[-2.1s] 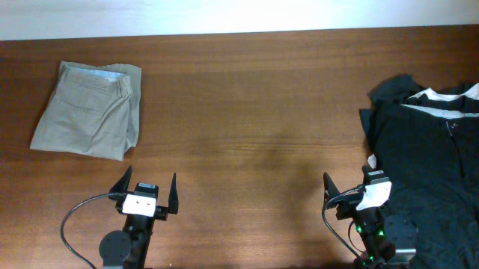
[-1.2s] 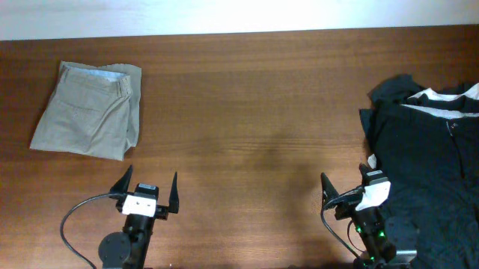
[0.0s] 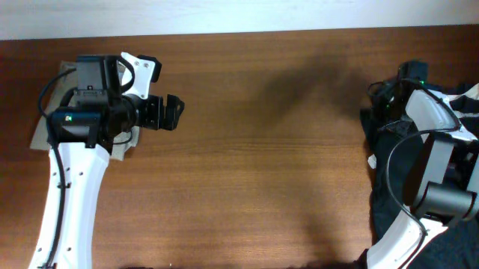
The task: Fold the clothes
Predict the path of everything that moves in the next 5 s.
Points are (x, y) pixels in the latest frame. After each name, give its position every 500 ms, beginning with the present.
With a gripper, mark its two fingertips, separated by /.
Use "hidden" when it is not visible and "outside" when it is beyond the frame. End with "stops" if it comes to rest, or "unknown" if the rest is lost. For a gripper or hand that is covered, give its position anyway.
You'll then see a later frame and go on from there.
dark shorts: (430, 181) (430, 181) (429, 168) (405, 153) (314, 160) (293, 158) (228, 152) (236, 148) (248, 142) (253, 142) (264, 142)
robot's left gripper: (143, 99)/(181, 106) (144, 99)/(181, 106) (144, 100)/(181, 107) (119, 81)/(162, 87) (193, 86)/(214, 95) (222, 130)/(222, 130) (127, 109)/(140, 107) (163, 93)/(179, 97) (125, 91)/(154, 98) (107, 108)/(145, 111) (139, 146)/(169, 147)
robot's right gripper: (372, 119)/(390, 130) (393, 112)/(411, 123) (383, 117)/(389, 119) (361, 35)/(361, 35) (345, 57)/(388, 63) (353, 72)/(397, 78) (332, 76)/(361, 82) (339, 78)/(339, 78) (392, 18)/(418, 20) (321, 178)/(346, 188) (356, 153)/(377, 161)

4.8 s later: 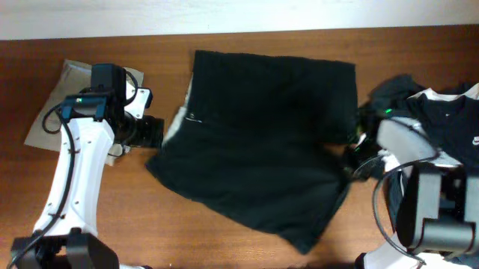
dark shorts: (262, 142) (268, 142) (271, 141) (265, 141) (262, 141) (247, 140) (233, 140) (243, 135) (246, 134) stops
robot's left gripper: (128, 137)/(161, 139) (163, 162)/(176, 162) (172, 163)/(172, 163) (152, 157)/(162, 155) (189, 121)/(189, 121) (162, 121)/(162, 121) (164, 125)/(164, 125) (142, 95)/(154, 94) (130, 182)/(148, 175) (154, 194)/(154, 194) (154, 194)/(154, 194)
robot's right gripper: (347, 182)/(348, 182) (344, 166)/(369, 178) (320, 241)/(325, 246) (336, 211)/(356, 226) (327, 164)/(347, 177) (310, 158)/(326, 167) (312, 158)/(323, 162) (352, 128)/(368, 137) (335, 191)/(355, 205) (320, 212)/(336, 229) (317, 216)/(326, 231)

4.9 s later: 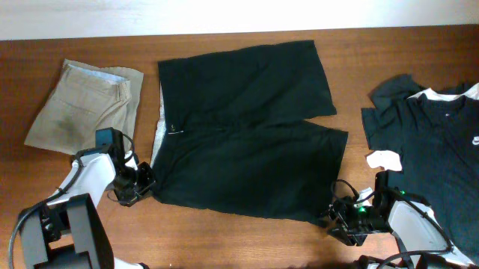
dark shorts: (246, 134) (248, 127) (237, 148) (228, 164) (229, 164) (229, 164) (228, 161) (229, 154) (230, 146) (231, 144) (242, 146)
robot's left gripper: (154, 194)/(154, 194) (155, 192)/(155, 192) (129, 177)/(129, 177) (131, 169)/(131, 169) (131, 169)/(131, 169) (128, 169)/(128, 169) (123, 161)/(123, 161) (123, 176)/(123, 176) (136, 126)/(136, 126) (134, 141)/(148, 137) (149, 166)/(149, 166)
robot's right gripper: (317, 218)/(326, 231) (337, 203)/(337, 203) (384, 112)/(384, 112) (308, 201)/(326, 205) (297, 224)/(305, 227) (329, 182)/(329, 182) (306, 186)/(319, 189) (344, 163)/(344, 164) (315, 110)/(315, 110) (318, 147)/(340, 157) (348, 174)/(348, 175)

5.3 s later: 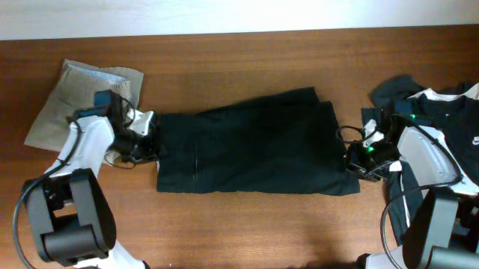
dark shorts: (260, 148) (260, 148) (263, 148) (262, 149) (262, 149) (262, 151) (261, 152) (260, 154) (258, 156) (255, 158) (247, 157)
robot's left gripper: (160, 158)/(169, 156) (153, 141)/(163, 140) (175, 140)/(175, 140) (153, 115)/(171, 115) (170, 119)/(174, 119) (167, 130)/(167, 130) (166, 130)/(166, 130) (167, 133)/(167, 133) (140, 147)/(152, 145) (180, 151)/(180, 151) (155, 157)/(155, 157)
robot's right gripper: (339, 169)/(351, 175) (324, 166)/(332, 169) (324, 166)/(332, 169) (325, 164)/(333, 168) (325, 164)/(334, 168) (329, 151)/(337, 154) (305, 81)/(310, 84) (302, 91)/(306, 93) (302, 94)/(305, 95) (329, 126)/(342, 133) (357, 203)/(358, 204)

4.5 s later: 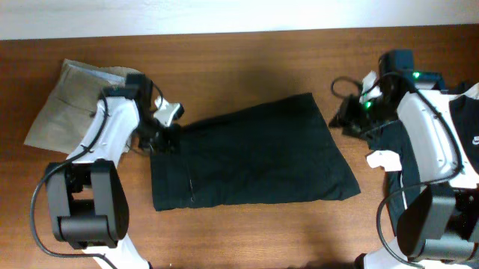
dark shorts: (255, 158) (247, 157) (239, 157) (248, 158) (259, 149) (258, 150) (259, 152) (256, 153) (244, 162) (227, 161) (231, 164)
robot's left gripper: (180, 151)/(180, 151) (155, 157)/(155, 157) (171, 170)/(176, 170) (167, 170)/(172, 170) (169, 181)/(170, 181) (181, 138)/(182, 138) (149, 153)/(173, 150) (161, 158)/(179, 152) (165, 153)/(165, 152) (206, 117)/(206, 117) (233, 137)/(267, 148)
robot's right gripper: (329, 126)/(342, 133) (357, 203)/(358, 204) (301, 117)/(318, 120) (318, 120)/(318, 120) (338, 105)/(351, 110) (328, 190)/(329, 190) (330, 173)/(337, 176) (303, 169)/(307, 170) (302, 169)/(305, 170) (318, 162)/(326, 164) (318, 168)/(328, 171)

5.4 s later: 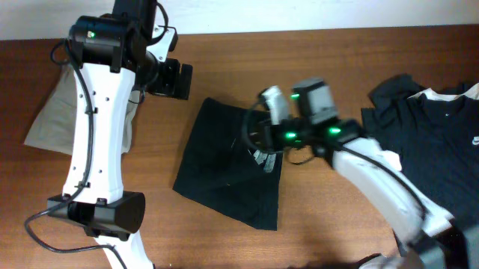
dark shorts: (231, 164) (231, 164) (231, 166) (231, 166) (254, 173) (254, 173) (254, 174) (256, 175) (256, 176) (261, 179) (243, 149)
robot's left gripper: (148, 86)/(189, 90) (179, 116)/(187, 117) (187, 183)/(189, 183) (205, 141)/(206, 141) (182, 147)/(184, 147) (204, 142)/(224, 143) (211, 153)/(230, 151) (224, 158)/(236, 158) (216, 153)/(231, 152) (243, 161)/(243, 161) (223, 134)/(223, 134)
robot's right gripper: (241, 137)/(248, 134) (269, 146)/(270, 146) (270, 193)/(271, 193) (252, 144)/(253, 144) (282, 149)/(284, 150) (285, 160)/(289, 161) (284, 172)/(288, 174) (284, 173)/(288, 174) (284, 173)/(288, 174) (285, 173)/(289, 174) (294, 158)/(297, 160)

